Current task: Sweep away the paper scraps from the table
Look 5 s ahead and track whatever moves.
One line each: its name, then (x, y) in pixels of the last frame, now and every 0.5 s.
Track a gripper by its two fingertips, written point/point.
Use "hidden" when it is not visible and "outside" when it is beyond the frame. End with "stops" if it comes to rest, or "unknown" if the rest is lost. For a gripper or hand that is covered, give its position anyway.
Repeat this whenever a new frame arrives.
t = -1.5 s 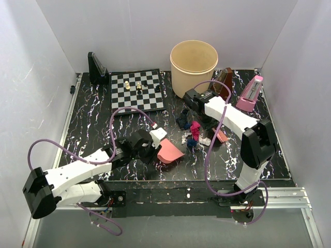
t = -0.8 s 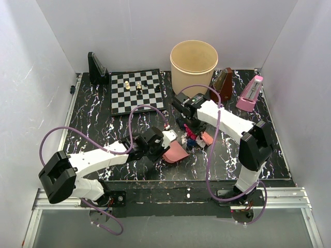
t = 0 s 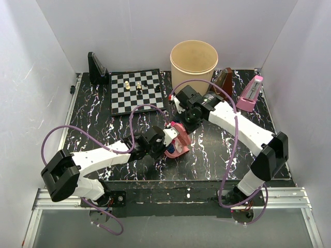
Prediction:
pink dustpan: (174, 146) (172, 145) (170, 145) (168, 143) (169, 136) (170, 130) (179, 99) (201, 72) (200, 56) (196, 48) (196, 45)
pink hand brush: (182, 132) (184, 126) (185, 120) (175, 125) (189, 112) (205, 100) (221, 110) (225, 115) (225, 116) stops
magenta paper scrap: (174, 129) (174, 130) (173, 130) (169, 139) (169, 134) (169, 130) (177, 96) (198, 69) (194, 54) (186, 49) hidden
blue paper scrap: (171, 148) (169, 147) (166, 145) (164, 143) (163, 136) (163, 130) (170, 98) (192, 71) (190, 58) (186, 54) hidden
white paper scrap: (178, 146) (178, 143) (177, 140) (176, 140) (177, 136) (177, 133) (186, 96) (209, 69) (202, 50) (192, 42) hidden
robot's left gripper: (159, 148)/(162, 152) (157, 150)/(161, 153) (155, 150)/(158, 152) (153, 147)/(157, 149) (152, 143)/(156, 145) (154, 138)/(157, 141) (163, 110)/(167, 112) (183, 82)/(188, 84) (196, 70)/(199, 70) (193, 64)/(194, 61) (194, 60)/(192, 57)
robot's right gripper: (188, 132)/(189, 131) (204, 115)/(204, 114) (193, 109)/(194, 108) (178, 123)/(178, 123) (184, 123)/(184, 122) (212, 104)/(213, 104) (226, 116)/(227, 116) (230, 123)/(231, 123) (231, 125)/(231, 125) stops

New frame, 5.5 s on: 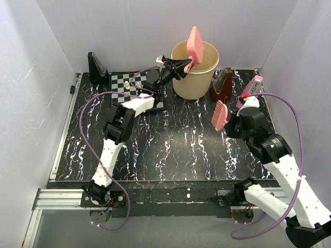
pink dustpan: (194, 48) (200, 52) (208, 44) (164, 92) (143, 126) (140, 128) stops
pink hand brush: (220, 117) (220, 117) (220, 117) (218, 120) (210, 122) (205, 120) (186, 126) (185, 124) (186, 125) stops
robot's left gripper: (193, 63)/(192, 60) (196, 68)/(197, 65) (196, 60)/(199, 60) (154, 107)/(158, 108) (136, 139)/(140, 139) (134, 140)/(138, 140) (133, 137)/(141, 137) (127, 128)/(142, 127) (126, 129)/(141, 128) (119, 128)/(138, 127) (103, 123)/(120, 116)
robot's right gripper: (227, 125)/(227, 125) (227, 125)/(227, 125) (226, 125)/(227, 125) (224, 128)/(225, 128) (217, 130)/(217, 130) (214, 128)/(214, 129) (196, 132)/(196, 132) (192, 125)/(193, 125) (193, 119)/(203, 122) (213, 112)/(225, 116) (235, 111)/(250, 115)

